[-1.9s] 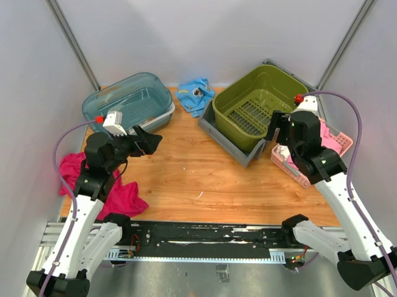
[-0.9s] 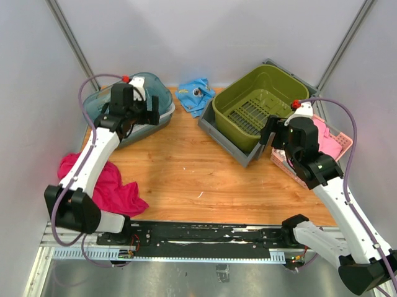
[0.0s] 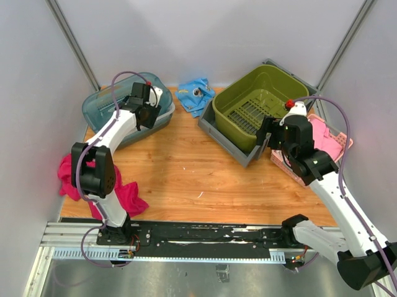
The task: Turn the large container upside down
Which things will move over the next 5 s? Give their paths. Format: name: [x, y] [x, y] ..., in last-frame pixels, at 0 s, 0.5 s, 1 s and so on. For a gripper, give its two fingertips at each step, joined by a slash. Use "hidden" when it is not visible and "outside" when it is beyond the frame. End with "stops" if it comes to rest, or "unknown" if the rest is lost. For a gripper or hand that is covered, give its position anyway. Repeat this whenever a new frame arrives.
translucent teal tub: [127, 103] [126, 107] [138, 86] [178, 125] [194, 154] [199, 175] [188, 179] [185, 176] [197, 183] [203, 179] [191, 183]
robot's left gripper: [139, 120]/[149, 124] [149, 111]/[151, 112] [156, 85]/[158, 86] [183, 114]/[185, 114] [185, 145]/[186, 144] [181, 159]/[181, 158] [164, 174]/[173, 160] [158, 165]/[173, 152] [179, 165]/[190, 158] [183, 152]/[191, 146] [165, 145]/[180, 139]
robot's right gripper: [258, 132]/[280, 134] [261, 133]/[282, 136] [262, 133]/[282, 136] [271, 132]/[293, 135] [279, 133]/[302, 137] [278, 135]/[300, 138] [270, 137]/[291, 140] [266, 138]/[287, 140] [256, 136]/[275, 137] [242, 145]/[261, 144] [240, 149]/[258, 148]

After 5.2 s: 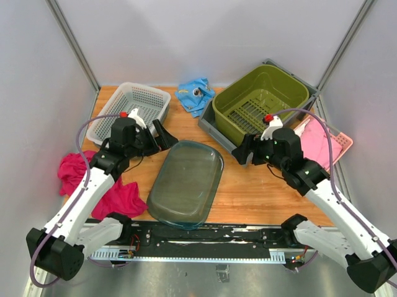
white perforated basket: [129, 118] [129, 118] [129, 118] [130, 118] [141, 116] [162, 112] [170, 116] [172, 117] [167, 119] [140, 118] [129, 111]
dark gray tray: [131, 125] [131, 125] [131, 125] [131, 125] [136, 129] [144, 131] stops
robot's left gripper: [160, 146]/[177, 139] [143, 129]/[164, 123] [146, 126]/[163, 126] [152, 127]/[157, 128] [152, 112]/[155, 112] [151, 89]/[153, 88] [161, 93]/[162, 93] [158, 93]/[159, 92] [152, 95]/[153, 95] [109, 80]/[110, 79] [111, 91]/[112, 91]
robot's right gripper: [233, 152]/[250, 149] [219, 163]/[237, 156] [230, 160]/[250, 153] [232, 161]/[252, 155] [218, 170]/[236, 161] [207, 174]/[224, 164] [212, 170]/[230, 161] [214, 169]/[232, 160] [213, 169]/[231, 160] [165, 191]/[176, 173] [139, 197]/[147, 180]

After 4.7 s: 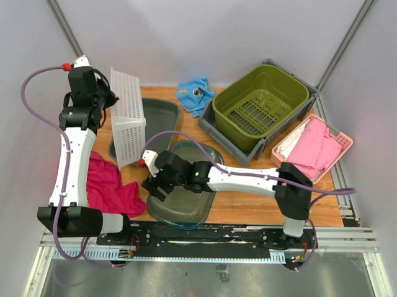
translucent teal tub: [185, 184] [187, 184] [218, 195] [217, 195] [217, 195] [216, 195] [215, 195] [215, 195] [214, 195] [211, 193] [208, 193]
white perforated basket: [128, 118] [130, 107] [148, 119] [148, 121] stops
robot's left gripper: [110, 94]/[112, 93] [116, 88]/[118, 88] [112, 90]/[133, 85] [161, 105]/[183, 107] [196, 141]/[215, 147] [199, 150]/[216, 157] [192, 154]/[209, 162] [185, 162]/[203, 169] [194, 145]/[212, 153] [193, 152]/[210, 160] [182, 154]/[199, 161]
robot's right gripper: [151, 194]/[160, 177] [143, 201]/[150, 185] [181, 210]/[188, 192] [229, 182]/[247, 173] [243, 207]/[262, 202] [242, 212]/[261, 209] [243, 207]/[263, 206] [242, 208]/[260, 205] [238, 222]/[256, 220] [230, 220]/[246, 217] [230, 208]/[248, 206]

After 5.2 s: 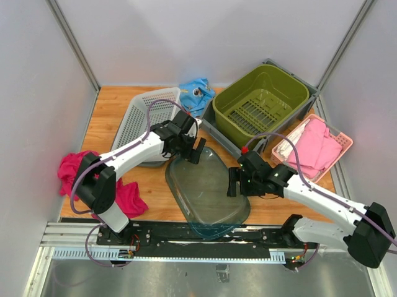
translucent teal tub: [208, 193] [210, 195] [210, 195] [211, 192] [214, 187] [220, 187] [229, 188] [239, 191] [249, 194] [256, 196] [256, 196]
olive green basket: [260, 107] [260, 107] [260, 107] [260, 107] [260, 107] [261, 107] [263, 106] [266, 106] [269, 106] stops
gray plastic crate: [258, 114] [258, 114] [258, 114] [258, 114] [258, 114] [259, 113] [261, 113] [264, 112] [266, 112] stops
robot's left gripper: [181, 155]/[198, 162] [181, 158]/[199, 165] [182, 158]/[199, 165] [181, 157]/[199, 163] [181, 157]/[198, 162] [183, 163]/[201, 167] [192, 171]/[210, 176] [197, 176]/[214, 181] [213, 188]/[229, 192] [213, 174]/[232, 183] [162, 125]/[181, 127]
robot's right gripper: [230, 194]/[249, 193] [242, 196]/[260, 195] [238, 217]/[253, 216] [230, 212]/[246, 211] [235, 193]/[252, 197] [245, 176]/[262, 183] [253, 176]/[272, 183] [258, 172]/[278, 178] [268, 171]/[289, 179] [268, 162]/[289, 170] [262, 157]/[282, 165]

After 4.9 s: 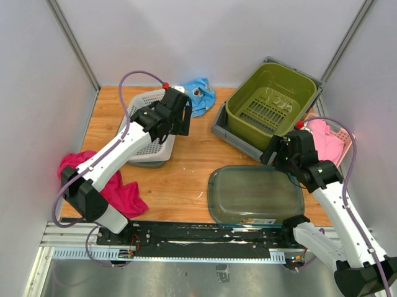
white perforated basket: [148, 124] [148, 126] [155, 106] [192, 112] [189, 120] [173, 119] [174, 128] [180, 147] [177, 160] [174, 163] [174, 163]
dark gray tray: [146, 132] [146, 132] [146, 132] [146, 132] [144, 132] [128, 128] [115, 126] stops
robot's left gripper: [165, 126]/[184, 128] [167, 127]/[176, 128] [170, 109]/[171, 109] [190, 106]/[192, 106] [191, 129]/[192, 128] [156, 110]/[158, 110] [170, 125]/[170, 124] [167, 140]/[167, 139] [140, 150]/[155, 139] [142, 137]/[161, 130] [155, 115]/[172, 109]
robot's right gripper: [262, 157]/[282, 165] [259, 156]/[279, 164] [259, 156]/[278, 163] [259, 155]/[278, 162] [258, 155]/[277, 162] [258, 156]/[277, 163] [255, 156]/[274, 163] stops

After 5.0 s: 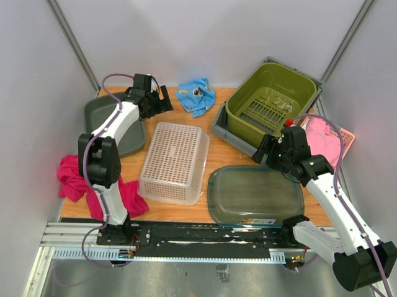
white perforated basket: [174, 163] [171, 187] stops
dark gray tray: [115, 126] [115, 126] [115, 126] [115, 126] [132, 110] [144, 82] [143, 97] [142, 111] [140, 123] [137, 127] [139, 132]
robot's left gripper: [154, 115]/[172, 108] [161, 141]/[179, 137] [141, 111]/[160, 105] [142, 132]/[148, 130] [154, 113]/[154, 113] [160, 89]/[160, 88] [156, 101]/[156, 101] [149, 115]/[149, 115] [147, 140]/[142, 131] [138, 138]/[133, 121] [141, 157]/[140, 135]

